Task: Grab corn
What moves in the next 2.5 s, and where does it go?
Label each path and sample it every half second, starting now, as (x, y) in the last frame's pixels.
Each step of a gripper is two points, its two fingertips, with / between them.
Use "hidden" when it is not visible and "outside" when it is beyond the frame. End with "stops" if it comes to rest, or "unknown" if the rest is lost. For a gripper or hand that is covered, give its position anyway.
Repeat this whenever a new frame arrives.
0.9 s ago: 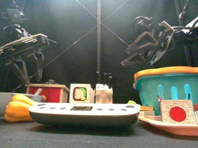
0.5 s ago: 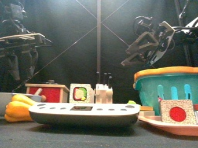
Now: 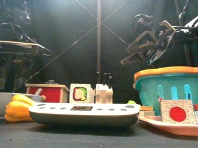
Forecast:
left gripper: (9, 94)/(18, 91) (14, 98)/(21, 94) (16, 102)/(23, 98) (17, 106)/(23, 102) stops

